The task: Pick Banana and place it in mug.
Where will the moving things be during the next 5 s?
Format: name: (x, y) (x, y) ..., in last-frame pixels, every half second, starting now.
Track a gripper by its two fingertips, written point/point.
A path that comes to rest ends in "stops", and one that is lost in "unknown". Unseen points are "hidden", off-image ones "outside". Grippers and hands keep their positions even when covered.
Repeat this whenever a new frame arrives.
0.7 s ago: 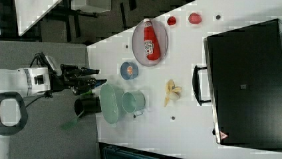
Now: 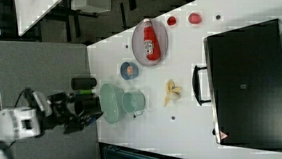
peeled yellow banana: (173, 92) (173, 92) (173, 92) (172, 93) (171, 94) (174, 97) (177, 99) stops
black robot gripper: (94, 96)/(103, 113) (124, 95)/(131, 106) (155, 95)/(159, 98) (174, 96)/(177, 95) (179, 99)/(183, 100) (162, 98)/(166, 99) (144, 97)/(148, 98) (129, 101)/(133, 102) (116, 112)/(120, 112) (115, 112)/(120, 113) (118, 107)/(125, 110)

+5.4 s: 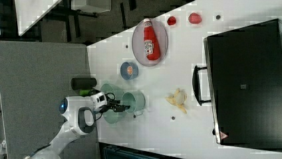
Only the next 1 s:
black robot gripper: (121, 102)/(130, 107) (101, 102)/(111, 111) (81, 101)/(92, 115)

